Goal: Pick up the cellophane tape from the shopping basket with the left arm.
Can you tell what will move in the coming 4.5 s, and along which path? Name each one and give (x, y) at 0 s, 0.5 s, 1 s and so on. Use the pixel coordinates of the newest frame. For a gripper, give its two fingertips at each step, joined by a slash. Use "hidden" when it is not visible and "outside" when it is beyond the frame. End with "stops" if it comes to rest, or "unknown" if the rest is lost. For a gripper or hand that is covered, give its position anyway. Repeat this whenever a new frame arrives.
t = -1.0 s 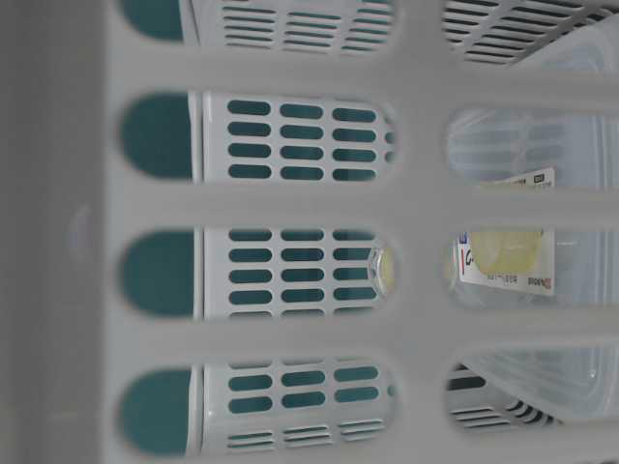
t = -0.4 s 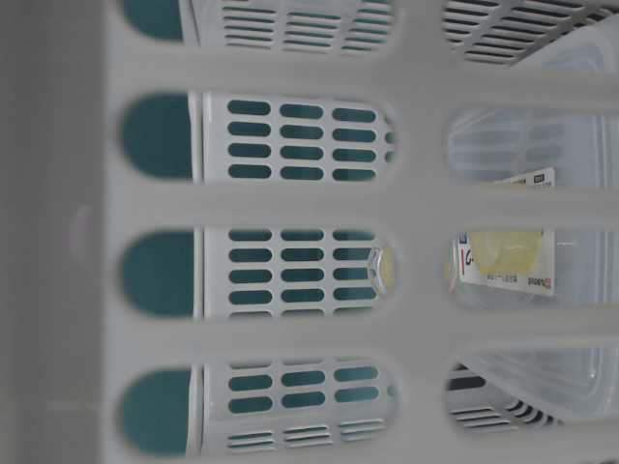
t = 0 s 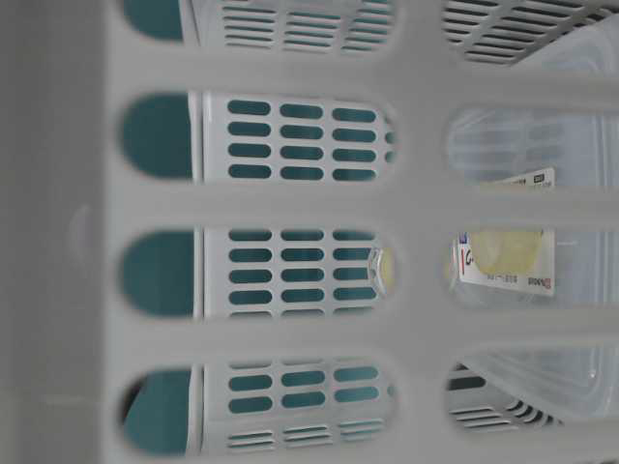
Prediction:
yellow cellophane tape roll: (505, 230) (505, 230) (505, 230) (506, 231) (506, 232) (345, 235) (171, 245) (131, 251) stops
black robot gripper: (155, 353)/(150, 367) (241, 253)/(251, 267) (377, 241)/(366, 244) (447, 234)/(431, 235) (518, 228)/(496, 226) (374, 222)/(354, 220) (188, 231)/(171, 228) (143, 240)/(127, 236) (145, 239)/(129, 235) (148, 237)/(132, 233)

